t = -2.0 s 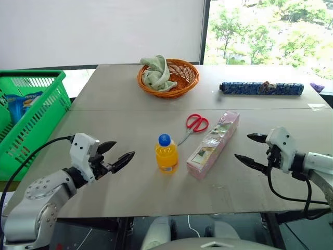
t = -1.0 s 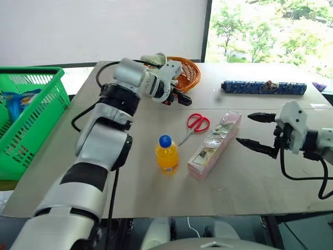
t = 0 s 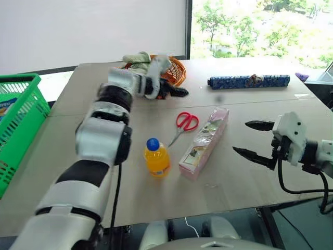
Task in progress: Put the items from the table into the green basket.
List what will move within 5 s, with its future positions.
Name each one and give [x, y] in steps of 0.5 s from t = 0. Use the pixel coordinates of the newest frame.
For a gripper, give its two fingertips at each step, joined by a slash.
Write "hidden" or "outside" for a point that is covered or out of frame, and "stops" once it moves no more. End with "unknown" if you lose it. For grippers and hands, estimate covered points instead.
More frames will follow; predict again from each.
orange juice bottle: [157, 158] [161, 155] [166, 154] [157, 147] [143, 135] hidden hidden [8, 164] [5, 168] [4, 168] [12, 158]
red-handled scissors: [185, 126] [189, 126] [194, 126] [193, 126] [195, 126] [201, 126] [197, 126] [190, 123] [191, 119] [191, 119] [197, 119]
long pink box: [204, 143] [208, 143] [212, 144] [211, 144] [213, 145] [218, 147] [215, 145] [209, 143] [207, 142] [206, 142] [211, 143]
left gripper: [180, 90]/[189, 93] [137, 125]/[149, 138] [146, 144]/[156, 165] [155, 140]/[166, 157] [144, 134]/[157, 143] outside [115, 84]/[133, 85] [186, 117]/[193, 120] [191, 121]/[195, 124] [113, 119]/[116, 121] [169, 108]/[181, 119]
right gripper: [245, 123]/[232, 147] [242, 125]/[232, 152] [232, 124]/[227, 157] [226, 125]/[221, 159] [208, 112]/[202, 148] [188, 94]/[182, 132] [209, 103]/[199, 135] [235, 113]/[222, 138] [242, 115]/[227, 139] [229, 116]/[215, 141] [226, 116]/[214, 140]

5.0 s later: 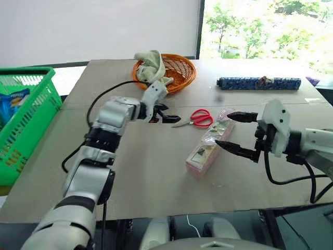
orange juice bottle: [12, 158] [3, 168] hidden hidden [12, 159] [9, 165] [4, 170] [2, 172] [25, 153] [43, 137] [34, 140]
red-handled scissors: [197, 119] [182, 119] [162, 121] [144, 123] hidden [80, 134] [75, 137] [73, 138] [92, 128] [108, 119] [103, 120]
long pink box: [211, 143] [204, 141] [198, 141] [201, 141] [210, 142] [209, 143] [214, 142] [180, 130] hidden hidden [30, 104]
left gripper: [169, 108]/[181, 119] [167, 120]/[174, 127] [151, 126]/[154, 129] [139, 127]/[145, 130] [151, 118]/[163, 124] [195, 140]/[204, 146] [203, 147]/[214, 159] [176, 145]/[182, 149] outside outside [13, 58]/[37, 56]
right gripper: [226, 116]/[214, 140] [234, 117]/[220, 142] [233, 120]/[220, 145] [229, 120]/[217, 146] [230, 120]/[220, 146] [246, 123]/[234, 148] [248, 124]/[234, 149] [245, 134]/[235, 159] [195, 101]/[188, 133] [155, 73]/[150, 111] [167, 68]/[157, 103]

